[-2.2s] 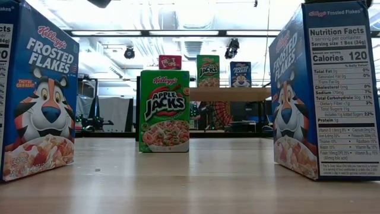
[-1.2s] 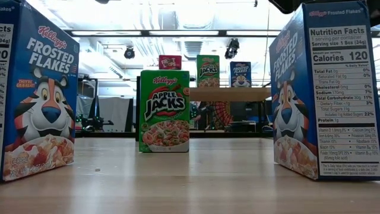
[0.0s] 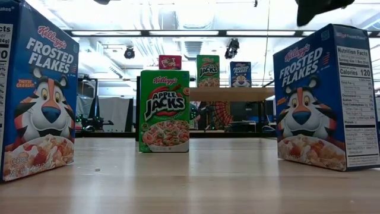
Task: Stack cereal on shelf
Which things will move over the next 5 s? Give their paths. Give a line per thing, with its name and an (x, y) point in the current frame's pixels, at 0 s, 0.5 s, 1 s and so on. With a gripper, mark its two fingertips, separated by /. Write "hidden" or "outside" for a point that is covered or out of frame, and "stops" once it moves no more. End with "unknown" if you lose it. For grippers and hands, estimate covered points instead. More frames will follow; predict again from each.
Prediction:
blue Frosted Flakes cereal box: (326, 99) (325, 99) (326, 99) (324, 99) (317, 99) (313, 98) (309, 98) (294, 99) stops
robot's right gripper: outside/(304, 23) (307, 35)/(327, 53) (288, 26)/(312, 46) (298, 47)/(321, 60) (281, 27)/(294, 47) (294, 10)/(305, 34) (300, 18)/(308, 43) (288, 33)/(291, 50) (292, 12)/(288, 30) (288, 16)/(290, 31) (281, 34)/(287, 49)

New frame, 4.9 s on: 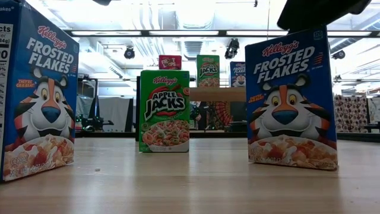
blue Frosted Flakes cereal box: (292, 100) (292, 100) (293, 99) (276, 68) (259, 38) (247, 27) (243, 48) (244, 65) (244, 68) stops
robot's right gripper: (282, 33)/(288, 46) (278, 48)/(283, 59) (283, 57)/(286, 65) (277, 42)/(279, 52) outside (244, 9)/(245, 13) (241, 32)/(242, 34) (242, 50)/(242, 51) (243, 56)/(243, 58) (242, 56)/(243, 57) (241, 50)/(243, 53)

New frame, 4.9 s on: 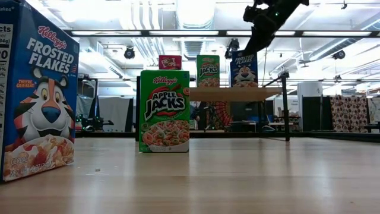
robot's right gripper: (242, 55)/(243, 57) (236, 26)/(238, 32) (247, 44)/(248, 46) (252, 62)/(252, 62) (250, 70)/(250, 70) (247, 81)/(247, 81) (245, 81)/(245, 81) (229, 80)/(229, 80) (224, 73)/(224, 73) (222, 59)/(222, 59) (228, 62)/(228, 62)

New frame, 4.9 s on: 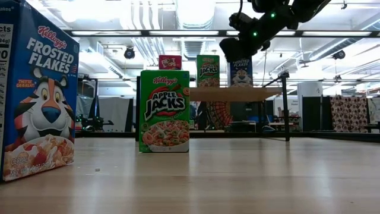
robot's right gripper: (227, 61)/(227, 61) (225, 49)/(225, 49) (235, 48)/(235, 48) (241, 58)/(241, 58) (244, 60)/(244, 60) (241, 55)/(241, 55) (234, 53)/(234, 53) (236, 57)/(236, 57) (231, 43)/(231, 43) (228, 36)/(228, 36) (244, 13)/(244, 13)

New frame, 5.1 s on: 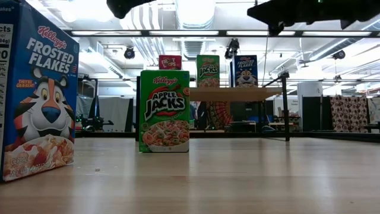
green Apple Jacks cereal box: (164, 111) (164, 111) (164, 111) (164, 111) (164, 110) (165, 110) (165, 111) (165, 111) (175, 88) (188, 60) (200, 39)
robot's left gripper: outside (170, 23)/(169, 8) (170, 52)/(169, 44) (170, 68)/(168, 59) (168, 78)/(167, 70) (171, 75)/(167, 64) (169, 81)/(166, 75) (168, 82)/(166, 78) (168, 82)/(166, 79) (191, 31)/(187, 26) (199, 18)/(198, 16)
robot's right gripper: (247, 11)/(247, 11) outside outside outside outside outside outside stops

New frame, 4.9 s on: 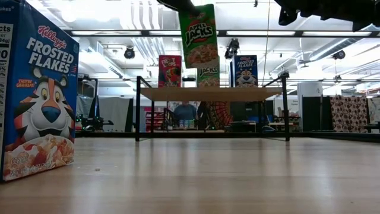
green Apple Jacks cereal box: (199, 37) (205, 49) (207, 62) (208, 64) (208, 66) (207, 68) (207, 69) stops
robot's left gripper: (198, 16)/(196, 13) (202, 31)/(203, 30) (204, 45)/(205, 45) (206, 48)/(207, 48) (206, 48)/(208, 48) (204, 44)/(206, 43) (188, 46)/(188, 45) (191, 60)/(192, 60) (192, 59)/(192, 59) (194, 58)/(195, 58) (191, 53)/(192, 52)

